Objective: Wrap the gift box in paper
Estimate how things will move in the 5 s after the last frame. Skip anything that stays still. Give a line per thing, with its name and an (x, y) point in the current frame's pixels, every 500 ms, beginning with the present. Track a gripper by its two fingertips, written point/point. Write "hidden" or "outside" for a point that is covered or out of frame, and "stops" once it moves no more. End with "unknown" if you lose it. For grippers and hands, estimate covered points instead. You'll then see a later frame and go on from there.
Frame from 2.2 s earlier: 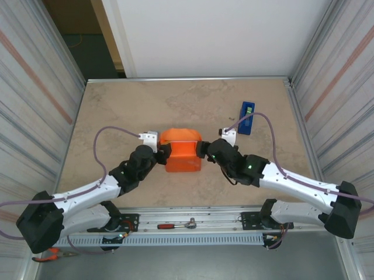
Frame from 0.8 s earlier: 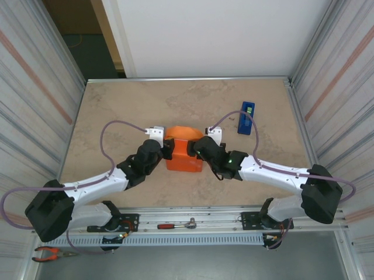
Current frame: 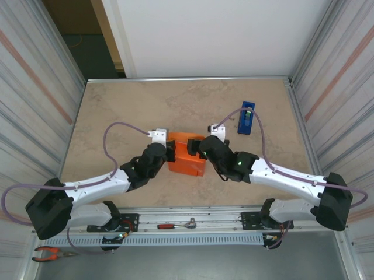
robot's left gripper: (170, 140)/(173, 140) (169, 140)/(171, 140) (154, 129)/(166, 130) (165, 143)/(176, 148) (171, 141)/(176, 142) (172, 141)/(175, 142) (172, 137)/(174, 137) (175, 135)/(180, 136) (176, 130)/(176, 130) (155, 128)/(169, 130) (165, 138)/(179, 142)
robot's right gripper: (193, 140)/(215, 140) (195, 146)/(213, 148) (196, 142)/(212, 144) (195, 143)/(210, 145) (195, 144)/(211, 145) (197, 144)/(208, 144) (199, 140)/(205, 140) (200, 140)/(205, 140) (200, 140)/(206, 140) (200, 140)/(206, 140) (196, 142)/(210, 141)

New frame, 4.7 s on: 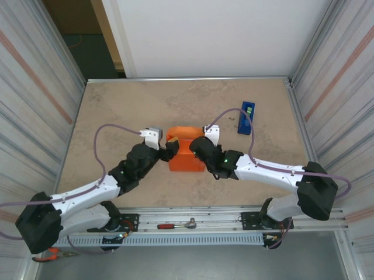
robot's left gripper: (163, 134)/(176, 138) (165, 138)/(179, 141) (165, 137)/(177, 140) (168, 137)/(178, 139) (167, 134)/(180, 137) (172, 135)/(186, 140) (173, 136)/(184, 140) (172, 137)/(183, 140) stops
robot's right gripper: (200, 140)/(206, 140) (194, 137)/(213, 137) (187, 133)/(208, 132) (193, 143)/(214, 142) (196, 143)/(214, 143) (197, 142)/(214, 143) (197, 143)/(218, 144) (204, 142)/(216, 143) (207, 142)/(207, 142) (205, 136)/(224, 138) (223, 138)/(224, 138)

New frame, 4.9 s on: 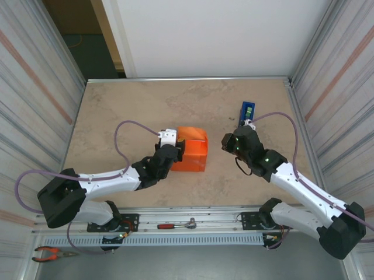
robot's left gripper: (172, 137)/(181, 139) (172, 137)/(181, 139) (172, 137)/(181, 139) (172, 137)/(181, 139) (172, 137)/(181, 139) (172, 137)/(181, 139) (172, 137)/(181, 139) (171, 137)/(181, 139) (151, 123)/(161, 123) (160, 130)/(163, 130) (173, 135)/(175, 135)
robot's right gripper: (225, 137)/(227, 138) (212, 137)/(220, 140) (200, 134)/(214, 136) (201, 134)/(215, 136) (221, 139)/(221, 139) (208, 140)/(208, 140) (198, 140)/(199, 140) (192, 144)/(193, 144) stops

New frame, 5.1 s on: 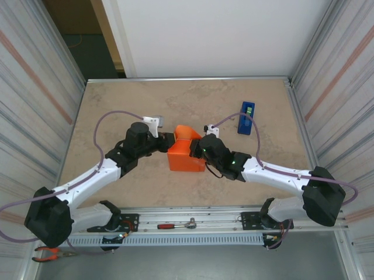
robot's left gripper: (174, 136)/(176, 136) (179, 143)/(180, 143) (182, 143)/(183, 143) (182, 142)/(183, 142) (182, 141)/(184, 141) (183, 141)/(185, 142) (184, 141)/(186, 142) (183, 141)/(189, 142) (184, 141)/(193, 142) stops
robot's right gripper: (193, 143)/(193, 143) (192, 143)/(193, 143) (194, 141)/(194, 141) (199, 142)/(199, 142) (192, 142)/(192, 142) (198, 138)/(199, 138) (206, 138)/(207, 138) (198, 144)/(198, 144) (198, 144)/(199, 144) (202, 143)/(202, 143) (206, 124)/(206, 124)

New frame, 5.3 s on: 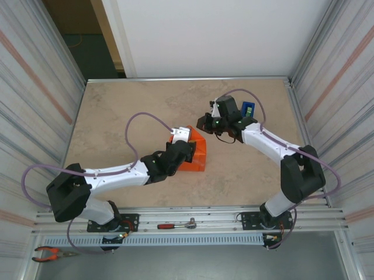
robot's left gripper: (184, 141)/(192, 143) (184, 141)/(192, 143) (184, 141)/(191, 143) (171, 133)/(180, 134) (179, 124)/(183, 125) (183, 135)/(186, 136) (182, 138)/(184, 139) (181, 142)/(184, 143) (180, 144)/(183, 146) (180, 144)/(182, 146) (178, 140)/(181, 141)
robot's right gripper: (197, 125)/(197, 125) (189, 134)/(189, 134) (193, 137)/(193, 137) (194, 138)/(194, 138) (194, 138)/(194, 138) (194, 138)/(194, 138) (195, 138)/(195, 138) (194, 138)/(195, 138) (195, 133)/(195, 133) (187, 144)/(187, 144) (188, 147)/(188, 147)

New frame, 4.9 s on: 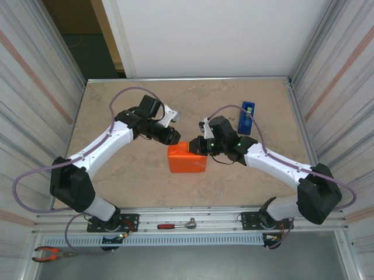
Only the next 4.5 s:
robot's left gripper: (177, 139)/(180, 140) (180, 146)/(183, 148) (181, 151)/(183, 152) stops
robot's right gripper: (188, 148)/(188, 148) (188, 147)/(188, 147) (190, 146)/(190, 146) (241, 113)/(244, 116) (258, 119)/(262, 128) (249, 115)/(252, 120) (247, 116)/(250, 121) (247, 118)/(249, 121) (248, 117)/(248, 118) (248, 118)/(248, 118)

